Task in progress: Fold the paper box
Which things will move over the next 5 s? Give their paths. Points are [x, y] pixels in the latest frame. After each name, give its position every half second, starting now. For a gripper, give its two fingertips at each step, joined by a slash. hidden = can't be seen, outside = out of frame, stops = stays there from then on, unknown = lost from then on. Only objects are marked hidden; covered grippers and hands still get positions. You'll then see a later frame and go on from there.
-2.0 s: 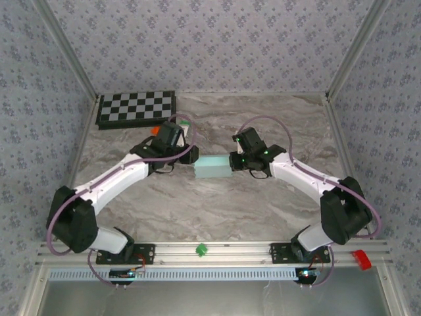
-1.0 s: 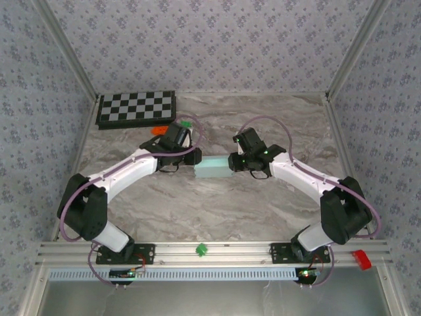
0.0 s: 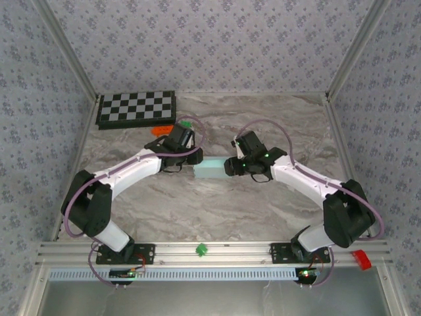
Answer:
robot's left gripper: [191, 156]/[199, 156] [191, 156]/[199, 156] [191, 156]/[199, 155] [191, 156]/[199, 155] [191, 155]/[199, 155] [191, 155]/[199, 155] [191, 155]/[199, 155] [191, 155]/[199, 155] [188, 157]/[198, 157] [181, 161]/[195, 162] [185, 165]/[193, 165]
robot's right gripper: [228, 168]/[239, 166] [225, 164]/[237, 162] [228, 159]/[240, 159] [229, 165]/[241, 166] [229, 167]/[241, 168] [228, 156]/[239, 159] [227, 159]/[238, 162] [228, 162]/[239, 165] stops

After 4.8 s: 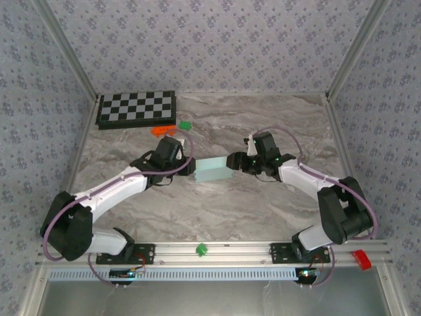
light teal paper box: [214, 169] [214, 169] [214, 168] [215, 167] [215, 167] [215, 164] [215, 161] [215, 159] [215, 147] stops
robot's left gripper: [184, 163]/[192, 163] [186, 166]/[193, 166] [186, 165]/[194, 165] [189, 147]/[204, 149] [203, 147]/[214, 164] [211, 153]/[214, 168] [213, 159]/[215, 169] [213, 152]/[215, 161] [214, 137]/[216, 146] [215, 139]/[217, 147] [217, 142]/[219, 151]
robot's right gripper: [228, 163]/[239, 166] [228, 163]/[238, 166] [228, 162]/[238, 165] [229, 157]/[240, 160] [253, 158]/[266, 162] [259, 165]/[272, 170] [260, 166]/[273, 171] stops

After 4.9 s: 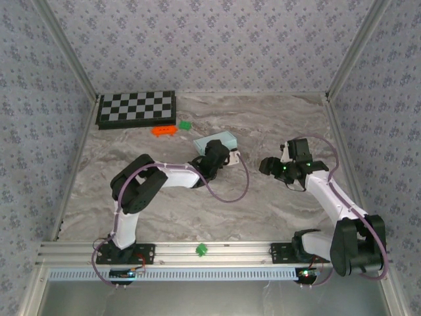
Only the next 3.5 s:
robot's left gripper: [217, 143]/[219, 151] [216, 139]/[219, 152] [215, 135]/[220, 155] [195, 125]/[211, 143] [142, 137]/[166, 142] [113, 163]/[137, 160] [118, 158]/[141, 157] [119, 153]/[141, 151]
robot's right gripper: [262, 168]/[275, 174] [262, 169]/[275, 174] [262, 169]/[275, 175] [263, 170]/[276, 175] [275, 164]/[289, 170] [288, 154]/[303, 158] [286, 150]/[301, 152] [283, 148]/[298, 148]

